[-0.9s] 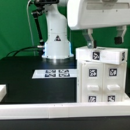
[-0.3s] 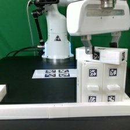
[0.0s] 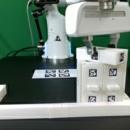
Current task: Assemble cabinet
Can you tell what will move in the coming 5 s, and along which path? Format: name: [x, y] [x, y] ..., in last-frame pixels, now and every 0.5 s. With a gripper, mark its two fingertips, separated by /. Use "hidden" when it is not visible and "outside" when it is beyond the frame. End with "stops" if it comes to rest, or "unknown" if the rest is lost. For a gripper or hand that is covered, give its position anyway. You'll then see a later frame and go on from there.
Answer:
white cabinet top: [102, 55] [103, 55] [103, 55] [102, 54] [101, 54] [101, 54] [101, 54] [100, 55] [98, 54] stops
white cabinet body with doors: [101, 83] [101, 83] [102, 83] [101, 83] [101, 82] [101, 82] [101, 83] [99, 83] [98, 83] stops
gripper: [94, 54]/[111, 51] [93, 54]/[111, 51] [90, 53]/[112, 51] [90, 52]/[110, 51] [92, 51]/[107, 52] [96, 51]/[104, 52] [98, 51]/[100, 53] [99, 51]/[97, 53] [100, 48]/[98, 52] [110, 41]/[110, 42] [111, 43]/[112, 45]

